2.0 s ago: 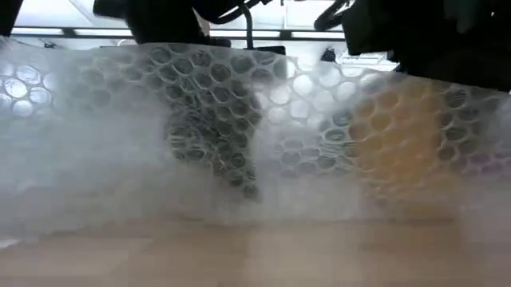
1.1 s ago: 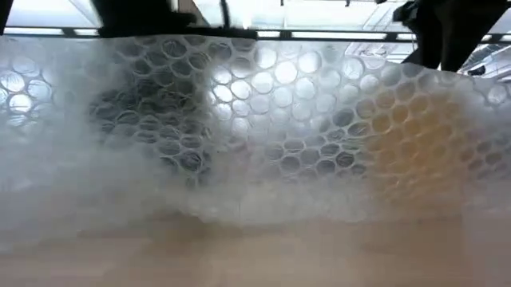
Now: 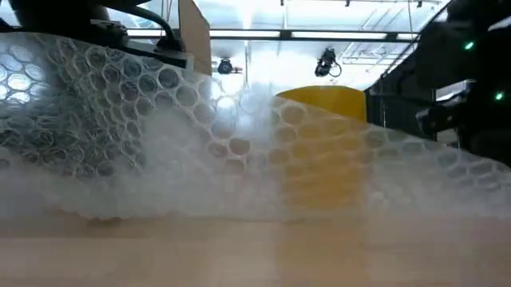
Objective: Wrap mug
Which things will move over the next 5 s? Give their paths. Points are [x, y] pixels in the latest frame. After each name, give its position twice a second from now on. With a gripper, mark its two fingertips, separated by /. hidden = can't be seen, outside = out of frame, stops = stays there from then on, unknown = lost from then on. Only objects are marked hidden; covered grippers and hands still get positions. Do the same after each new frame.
yellow mug: [322, 147] [318, 147] [318, 147] [318, 147] [318, 147] [318, 147] [318, 147] [318, 147] [322, 147] [330, 145] [333, 145]
clear bubble wrap sheet: [236, 163] [248, 158] [255, 140] [255, 124] [255, 121] [255, 121] [255, 121] [255, 121] [253, 125] stops
left gripper: [110, 207]/[133, 204] [117, 207]/[137, 204] [128, 199]/[144, 195] [187, 151]/[199, 145] [211, 149]/[224, 142] [214, 147]/[227, 139] [214, 147]/[226, 139] [212, 147]/[225, 139] [229, 163]/[242, 155] [252, 187]/[266, 180] [253, 185]/[268, 179]
right gripper: [469, 172]/[490, 177] [402, 151]/[423, 151] [332, 57]/[350, 70] [338, 64]/[360, 79] [351, 71]/[375, 88] [361, 73]/[383, 89] [294, 76]/[358, 69] [319, 80]/[356, 83] [308, 76]/[335, 81] [318, 77]/[345, 81] [326, 85]/[351, 87]

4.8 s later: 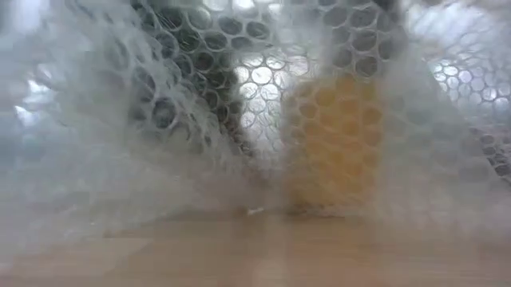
yellow mug: [333, 145] [333, 145] [329, 146] [323, 146] [322, 146] [322, 146] [322, 146] [322, 146] [322, 146] [323, 146] [332, 147]
clear bubble wrap sheet: [252, 128] [252, 128] [247, 130] [247, 128] [246, 129] [244, 131] [243, 132] [243, 132] stops
left gripper: [254, 187]/[268, 180] [253, 184]/[267, 178] [225, 158]/[240, 149] [216, 141]/[231, 130] [214, 136]/[239, 112] [206, 139]/[270, 81] [207, 148]/[289, 87] [208, 158]/[308, 92] [208, 158]/[307, 92] [203, 152]/[294, 87] [200, 159]/[290, 96]
right gripper: [339, 83]/[366, 88] [308, 88]/[328, 85] [303, 96]/[332, 97] [319, 64]/[340, 62] [303, 56]/[327, 59] [295, 87]/[321, 93] [298, 99]/[324, 102] [302, 112]/[326, 112] [305, 112]/[329, 112] [317, 113]/[342, 113] [315, 90]/[339, 91]

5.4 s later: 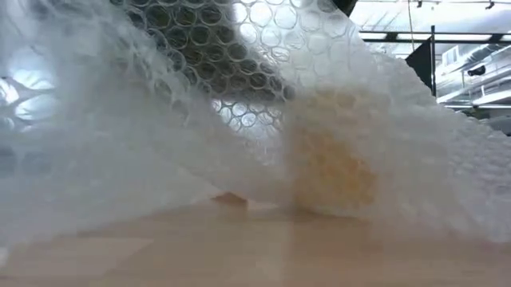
yellow mug: [336, 147] [338, 147] [340, 147] [338, 148] [336, 149] [335, 149] [342, 149] [348, 148] [351, 148] [365, 149] [377, 150]
clear bubble wrap sheet: [241, 132] [244, 131] [247, 129] [246, 130] [244, 131] [242, 132] [241, 131] [240, 130] [243, 129] [246, 129] [252, 128]
left gripper: [201, 159]/[294, 96] [201, 159]/[292, 96] [201, 159]/[291, 96] [201, 159]/[291, 95] [201, 158]/[291, 95] [201, 156]/[289, 93] [197, 149]/[279, 86] [196, 143]/[272, 80] [202, 138]/[276, 75] [217, 139]/[278, 84] [235, 142]/[282, 98]
right gripper: [310, 24]/[332, 29] [319, 51]/[342, 54] [327, 78]/[351, 79] [326, 89]/[347, 90] [322, 96]/[340, 97] [322, 103]/[337, 103] [335, 106]/[355, 106] [340, 100]/[362, 99] [326, 71]/[345, 69] [357, 92]/[381, 94] [357, 81]/[381, 82]

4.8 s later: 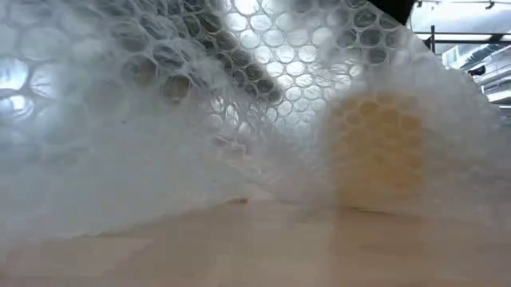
yellow mug: [377, 150] [377, 150] [383, 150] [390, 149] [392, 149] [394, 149] [394, 149] [394, 149] [398, 150] stops
left gripper: [235, 142]/[281, 99] [235, 142]/[283, 97] [241, 139]/[286, 94] [248, 136]/[290, 91] [249, 136]/[289, 91] [249, 136]/[286, 92] [263, 138]/[298, 102] [279, 142]/[313, 113] [279, 143]/[308, 116] stops
right gripper: [354, 70]/[378, 72] [361, 97]/[385, 97] [371, 94]/[395, 94] [381, 91]/[405, 91] [371, 93]/[398, 93] [385, 78]/[410, 78] [380, 88]/[405, 88] [369, 105]/[396, 105] [372, 97]/[396, 94] [378, 107]/[406, 105] [383, 101]/[409, 100]

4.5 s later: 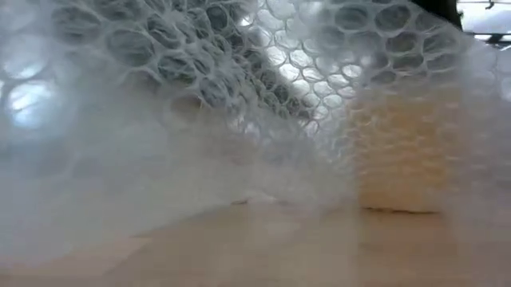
yellow mug: [400, 150] [400, 150] [400, 151] [400, 151] [398, 151] [391, 151] [405, 147] [398, 147] [384, 147] [369, 145] [354, 144]
clear bubble wrap sheet: [257, 129] [257, 129] [257, 129] [256, 130] [254, 132] [255, 129] [257, 129] [256, 133] [240, 139] [221, 145] [201, 151]
left gripper: [279, 143]/[308, 116] [281, 144]/[310, 118] [283, 145]/[312, 120] [282, 145]/[312, 121] [276, 145]/[310, 120] [276, 145]/[310, 120] [280, 144]/[312, 120] [273, 150]/[303, 129] [255, 156]/[280, 138] [235, 162]/[254, 148] [214, 167]/[228, 158]
right gripper: [378, 107]/[406, 105] [383, 101]/[409, 100] [388, 96]/[413, 94] [386, 97]/[412, 97] [372, 110]/[402, 112] [375, 86]/[399, 84] [379, 101]/[409, 99] [376, 99]/[407, 97] [371, 101]/[398, 108] [366, 106]/[388, 122] [361, 112]/[378, 137]

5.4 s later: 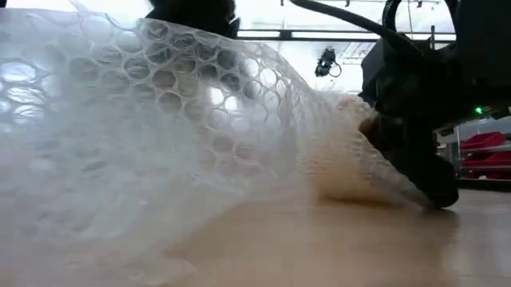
yellow mug: [360, 154] [363, 155] [363, 155] [377, 155] [383, 155] hidden hidden [362, 136] [345, 132] [350, 132] [361, 133]
clear bubble wrap sheet: [192, 150] [193, 150] [193, 150] [212, 143] [225, 141] [246, 143] [233, 143] [208, 143] [181, 145] [181, 136] [189, 126]
left gripper: [241, 102]/[260, 86] [273, 46]/[292, 38] [297, 57]/[318, 59] [322, 86]/[343, 78] [332, 104]/[354, 94] [323, 133]/[344, 121] [312, 137]/[331, 124] [253, 136]/[279, 88] [245, 151]/[264, 86] [222, 134]/[245, 77] [191, 109]/[223, 63]
right gripper: [361, 126]/[391, 167] [358, 97]/[380, 155] [359, 96]/[394, 128] [397, 104]/[422, 132] [421, 122]/[438, 154] [423, 126]/[440, 155] [419, 118]/[438, 150] [397, 107]/[416, 145] [369, 95]/[384, 133] [369, 94]/[386, 133] [378, 96]/[396, 136]

